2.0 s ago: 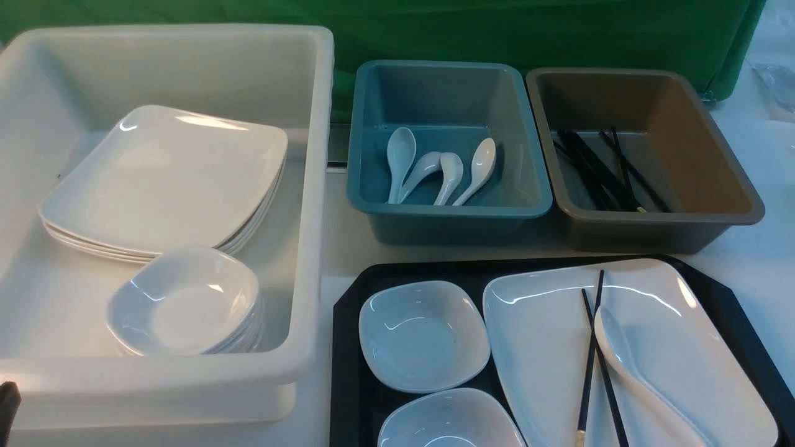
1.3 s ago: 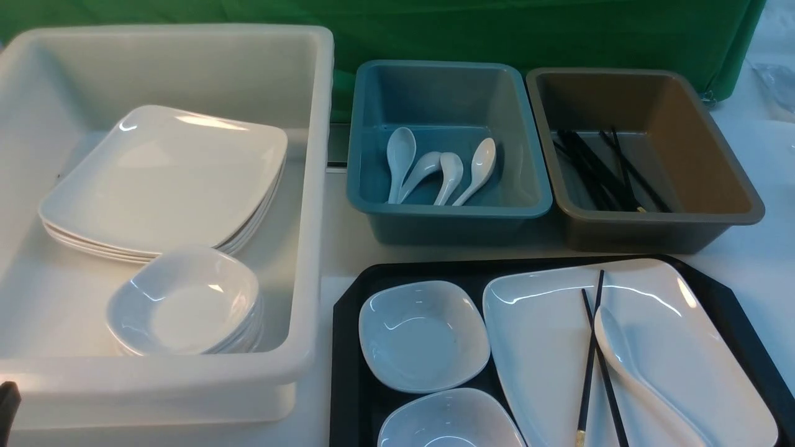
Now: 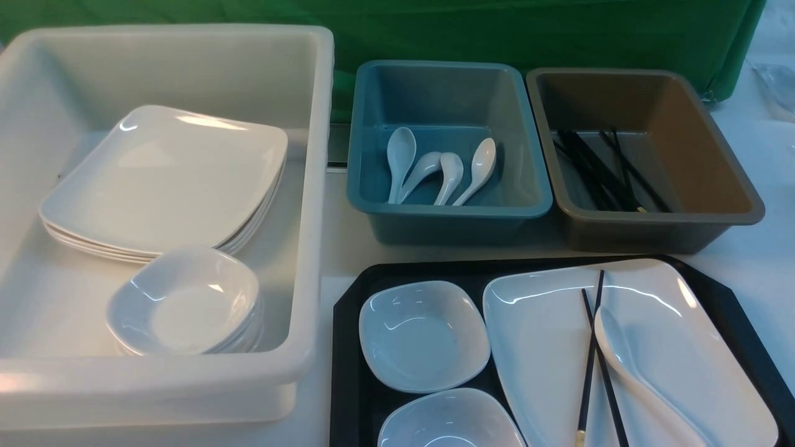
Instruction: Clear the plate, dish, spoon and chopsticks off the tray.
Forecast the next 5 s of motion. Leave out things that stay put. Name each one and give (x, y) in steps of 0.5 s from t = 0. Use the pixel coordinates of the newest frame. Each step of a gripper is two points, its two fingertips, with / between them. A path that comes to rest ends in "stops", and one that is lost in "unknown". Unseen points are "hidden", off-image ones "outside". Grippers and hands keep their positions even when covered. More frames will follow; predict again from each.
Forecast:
white ceramic spoon: (642, 376) (642, 376) (642, 376) (642, 377) (646, 362) (658, 281) (513, 92) (477, 149) (467, 170) stops
black chopstick: (590, 364) (590, 364) (590, 364) (590, 364) (590, 364) (591, 364) (591, 364) (591, 364) (591, 364) (595, 364) (610, 363)
robot's left gripper: outside (62, 302)/(67, 302) (116, 287)/(121, 287) (118, 293)/(123, 293) stops
robot's right gripper: outside outside (773, 363)/(775, 362) (655, 385)/(687, 361) (646, 411)/(672, 393) (649, 315)/(656, 313) (501, 125)/(507, 125) (461, 160)/(493, 162) (598, 120)/(601, 119) (584, 339)/(640, 337) (592, 349)/(609, 348)

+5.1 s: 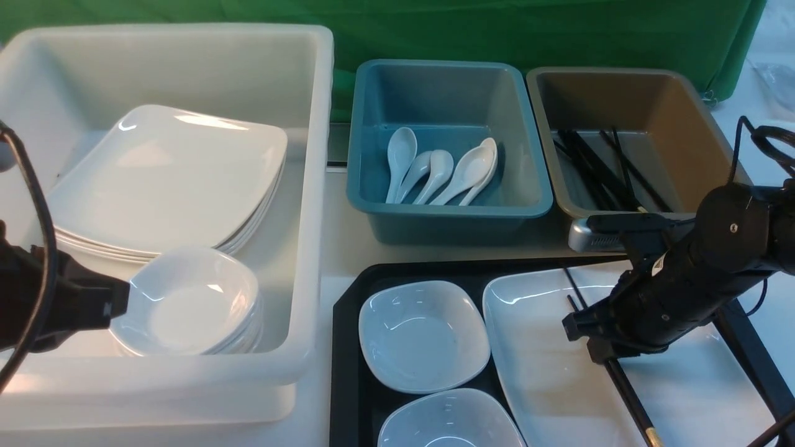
black chopstick: (614, 363) (637, 351) (691, 109) (642, 87) (633, 133) (625, 170) stops
black chopstick: (615, 379) (640, 366) (692, 125) (641, 102) (629, 142) (620, 174) stops
robot's left gripper: (118, 295)/(122, 295) (118, 295)/(122, 295) (118, 291)/(122, 292) (117, 288)/(122, 289) (115, 271)/(118, 271) (174, 167)/(174, 167) (425, 342)/(425, 342) (420, 391)/(439, 418) (414, 390)/(444, 440) (399, 408)/outside (403, 428)/outside
robot's right gripper: (595, 351)/(601, 351) (611, 334)/(617, 333) (672, 78)/(678, 79) (638, 65)/(642, 66) (621, 121)/(649, 125) outside outside outside outside outside outside

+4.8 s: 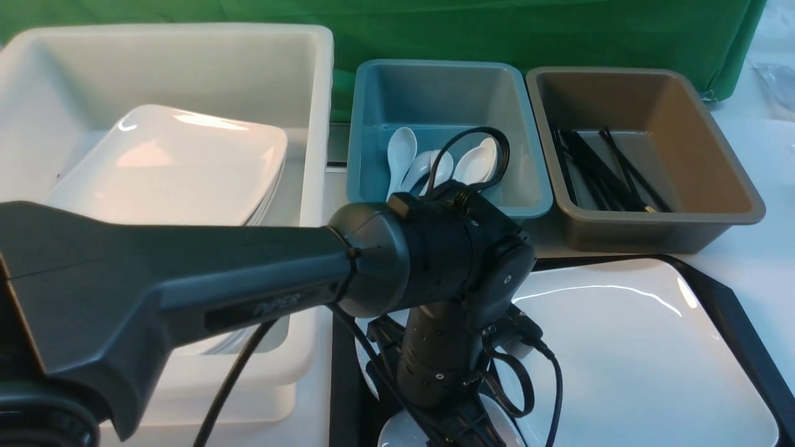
small white dish: (451, 442) (459, 444) (464, 445) (462, 434) (451, 381) (336, 272) (221, 164) (170, 267) (177, 297) stops
robot's left gripper: (408, 420)/outside (417, 438)/outside outside (428, 405)/(431, 408) (470, 317)/(472, 318) (398, 166)/(400, 166) (158, 139)/(160, 138) (108, 273)/(110, 273) (47, 265)/(92, 263) (226, 140)/(240, 145) (455, 341)/(468, 366)

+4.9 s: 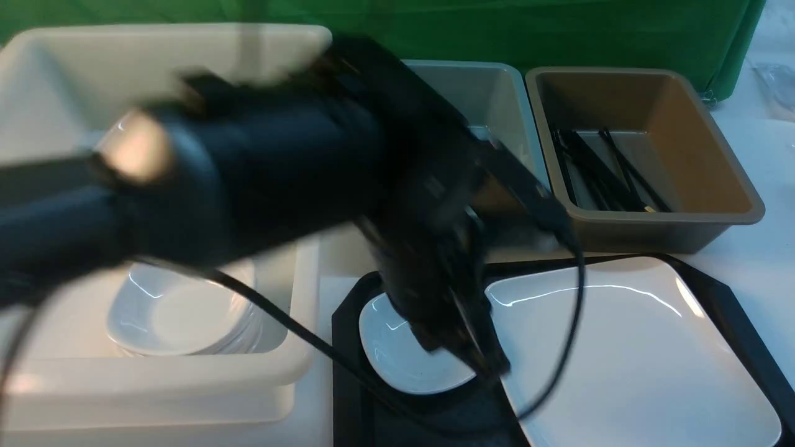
small white dish: (426, 335) (426, 333) (426, 331) (425, 322) (417, 301) (422, 217) (280, 165) (177, 217) (178, 274) (180, 293) (180, 296)
robot's left gripper: (446, 320)/(454, 333) (469, 346)/(491, 406) (439, 335)/(459, 384) (436, 350)/(453, 390) (440, 352)/(441, 355) (466, 269)/(467, 270) (272, 134)/(274, 135) (220, 254)/(221, 256) (223, 290)/(225, 296) (170, 251)/(205, 301) (274, 228)/(312, 249)
robot's right gripper: outside outside outside outside outside outside outside (757, 262)/(759, 261) (749, 264)/(751, 263) (746, 276)/(748, 276) (747, 284)/(749, 283)

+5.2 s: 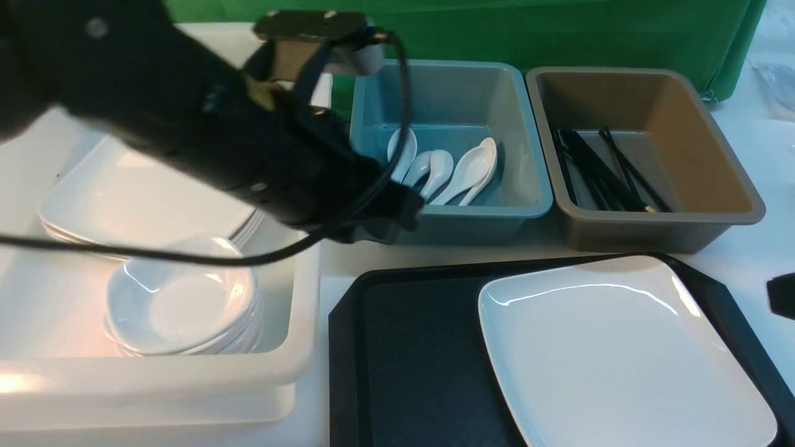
large white square plate: (621, 360) (621, 360) (621, 360) (621, 360) (634, 391) (600, 344) (565, 304) (563, 312) (554, 299) (547, 290) (540, 271)
robot's left gripper: (392, 229)/(395, 230) (485, 254)/(501, 261) (486, 281)/(536, 310) (500, 306)/(541, 327) (517, 319)/(532, 325) (513, 238)/(516, 240) (510, 177)/(512, 178) (500, 185)/(502, 185) (500, 171)/(502, 171) (498, 162)/(500, 163) (496, 135)/(498, 136)
robot's right gripper: (784, 288)/(787, 288) outside outside outside outside outside outside outside stops

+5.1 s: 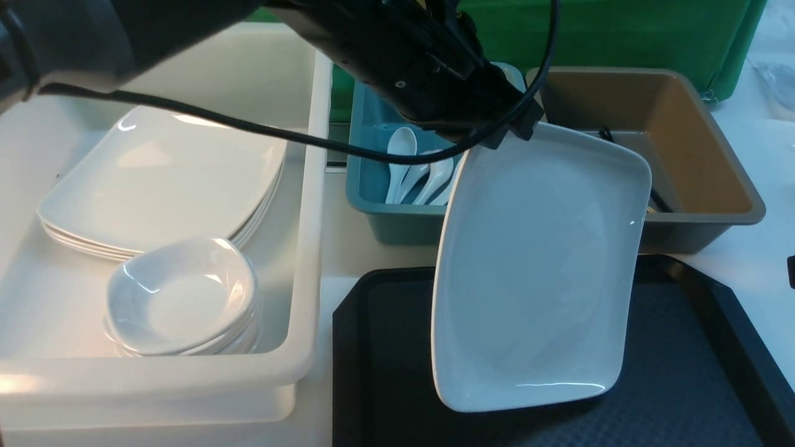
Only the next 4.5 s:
large white square plate: (539, 267) (524, 214) (383, 121) (211, 19) (81, 31) (122, 112) (141, 136) (156, 155) (163, 169) (166, 174)
robot's left gripper: (495, 130)/(498, 131) (482, 67)/(484, 68) outside outside outside outside (17, 108)/(19, 107) (30, 168)/(35, 167) outside/(43, 163) outside

